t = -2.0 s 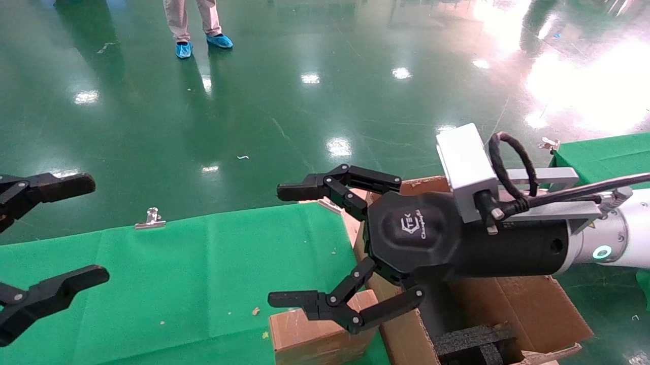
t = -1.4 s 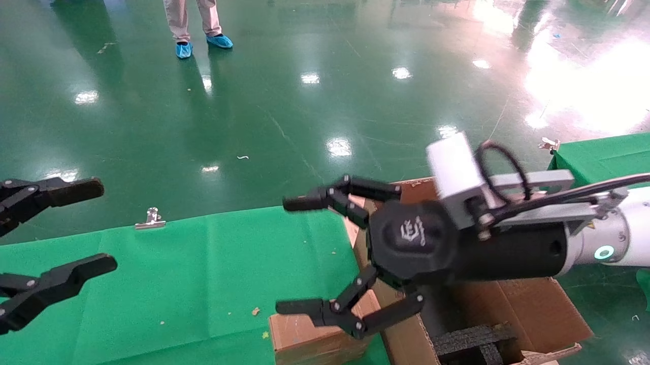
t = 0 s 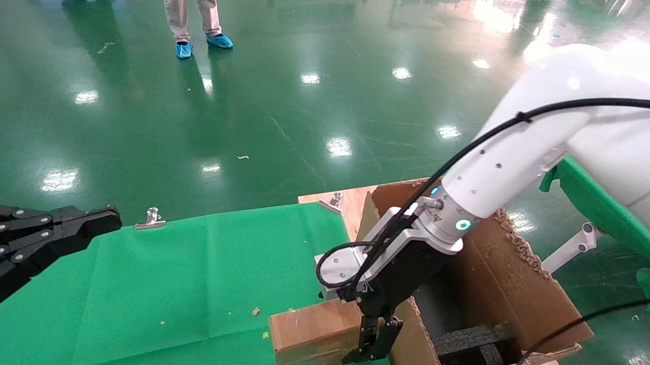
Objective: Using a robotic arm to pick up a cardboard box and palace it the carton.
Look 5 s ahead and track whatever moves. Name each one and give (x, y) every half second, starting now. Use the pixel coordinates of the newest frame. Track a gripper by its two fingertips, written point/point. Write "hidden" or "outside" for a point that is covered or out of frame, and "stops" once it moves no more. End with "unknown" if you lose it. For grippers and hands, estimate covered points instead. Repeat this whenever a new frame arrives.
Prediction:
small brown cardboard box: (324, 333) (324, 333) (324, 333) (325, 337) (327, 297) (328, 258) (370, 240) (438, 237) (505, 233) (526, 244) (518, 246)
robot's left gripper: (62, 223)/(61, 219) (62, 223)/(61, 219) (62, 225)/(60, 217) (62, 235)/(56, 209) (56, 255)/(43, 196) (46, 271)/(29, 188) stops
robot's right gripper: (345, 352)/(324, 302) (345, 352)/(322, 306) (342, 350)/(319, 305) (338, 349)/(319, 311) (332, 342)/(321, 321) (333, 269)/(328, 258) (362, 179)/(359, 168) (441, 175)/(439, 165) (510, 207)/(510, 197) (525, 221)/(528, 215) (522, 227)/(526, 222)

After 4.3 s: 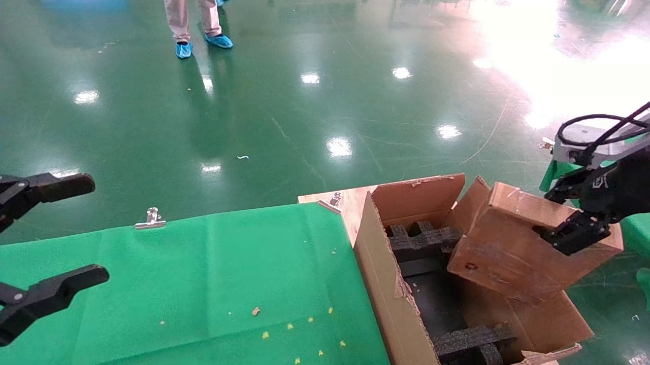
small brown cardboard box: (532, 242) (518, 247) (518, 245) (514, 244) (514, 249) (507, 258) (500, 267) (493, 272) (489, 278) (486, 283) (483, 287)
robot's right gripper: (524, 219)/(525, 211) (523, 225)/(527, 220) (521, 224)/(526, 220) (516, 220)/(522, 217) (516, 227)/(522, 225) (508, 238)/(515, 236) (502, 249)/(508, 247) (495, 256)/(501, 255) (488, 266)/(494, 264) (482, 275)/(488, 273) (479, 284)/(484, 282)

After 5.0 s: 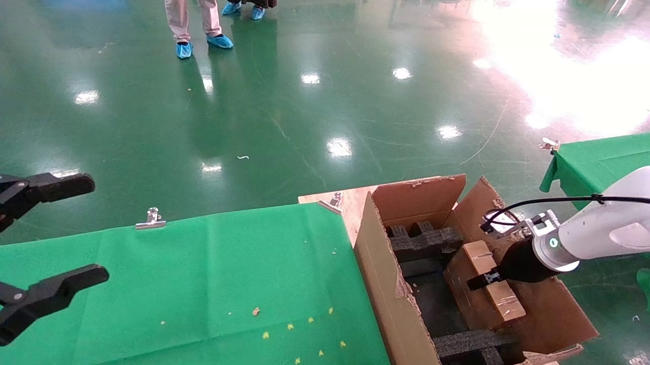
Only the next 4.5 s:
small brown cardboard box: (483, 287) (482, 289) (482, 289) (480, 287) (470, 291) stops
robot's right gripper: (479, 284)/(484, 282) (477, 288)/(481, 286) (475, 289)/(482, 286) (472, 287)/(486, 281) (470, 276)/(494, 265) (441, 215)/(467, 201) (382, 169)/(406, 150) (360, 171)/(383, 151) (310, 192)/(330, 163) (275, 215)/(291, 173)

